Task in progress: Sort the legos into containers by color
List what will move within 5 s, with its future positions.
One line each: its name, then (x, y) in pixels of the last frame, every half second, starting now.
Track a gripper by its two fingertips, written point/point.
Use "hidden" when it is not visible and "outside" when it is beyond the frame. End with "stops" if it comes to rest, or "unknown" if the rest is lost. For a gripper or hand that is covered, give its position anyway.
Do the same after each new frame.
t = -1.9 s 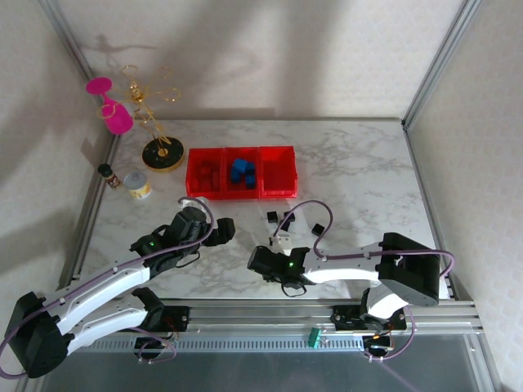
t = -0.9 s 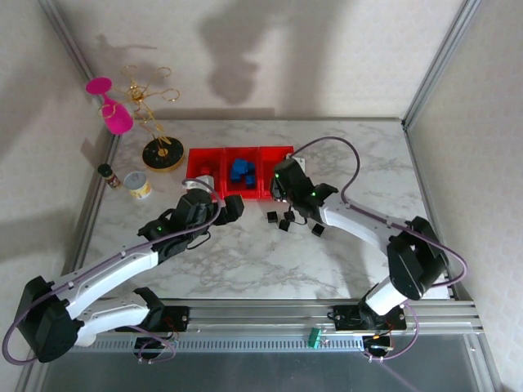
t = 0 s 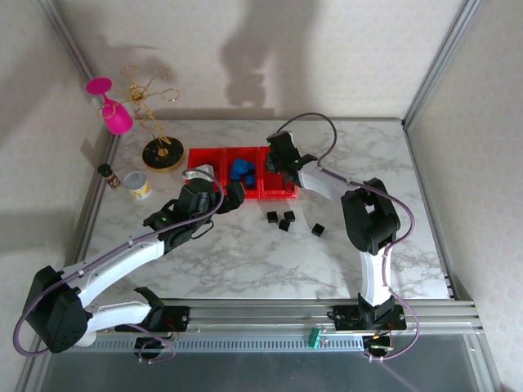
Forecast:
black lego brick: (284, 225) (284, 225) hidden hidden hidden hidden hidden hidden hidden (280, 179) (280, 179)
robot's left gripper: (211, 193)/(238, 186) (213, 192)/(238, 186) (217, 212)/(242, 208) (215, 218)/(240, 213) (214, 218)/(239, 213) (214, 203)/(241, 198) (208, 195)/(235, 189) (207, 193)/(234, 188) (200, 208)/(226, 201) (198, 213)/(224, 206) (198, 213)/(224, 205)
robot's right gripper: (272, 160)/(284, 160) (275, 161)/(291, 161) (280, 208)/(299, 210) (278, 224)/(296, 225) (280, 223)/(290, 223) (275, 189)/(284, 190) (272, 162)/(286, 163) (275, 170)/(291, 170) (265, 208)/(282, 206) (265, 218)/(278, 215) (266, 215)/(274, 214)

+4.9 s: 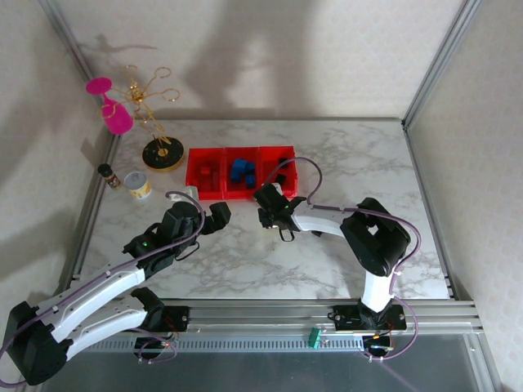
black lego brick: hidden (289, 216) (289, 216) (289, 216) (289, 216) hidden hidden hidden hidden hidden (270, 171)
robot's left gripper: (198, 213)/(224, 205) (202, 206)/(229, 199) (209, 199)/(236, 193) (210, 196)/(237, 190) (211, 208)/(237, 203) (213, 215)/(239, 209) (212, 215)/(237, 208) (214, 206)/(240, 200) (213, 201)/(239, 195) (212, 200)/(238, 194) (218, 211)/(243, 206)
robot's right gripper: (266, 216)/(274, 215) (266, 185)/(274, 184) (272, 163)/(280, 162) (273, 161)/(287, 160) (281, 203)/(299, 201) (282, 216)/(298, 214) (285, 217)/(293, 216) (277, 190)/(284, 189) (273, 166)/(283, 166) (276, 166)/(293, 166) (297, 206)/(318, 208)

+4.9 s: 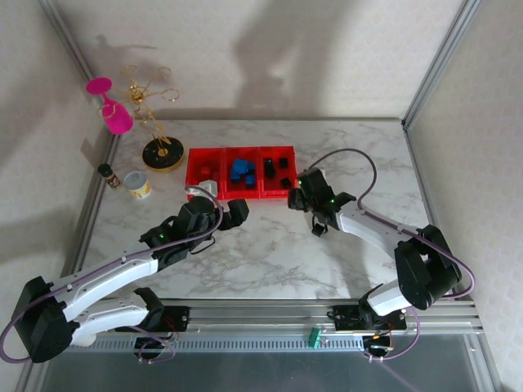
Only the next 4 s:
black lego brick: (318, 229) (318, 229) hidden hidden hidden hidden hidden (284, 170) (284, 170)
robot's left gripper: (217, 207)/(243, 202) (220, 218)/(245, 212) (219, 217)/(244, 211) (217, 215)/(242, 209) (213, 210)/(239, 204) (205, 200)/(231, 193) (194, 195)/(221, 186) (136, 202)/(164, 187) (138, 200)/(166, 189)
robot's right gripper: (295, 196)/(315, 198) (299, 221)/(320, 222) (298, 230)/(315, 229) (303, 235)/(312, 235) (287, 198)/(296, 198) (276, 165)/(287, 165) (285, 159)/(312, 161) (354, 186)/(382, 195) (357, 191)/(385, 198)

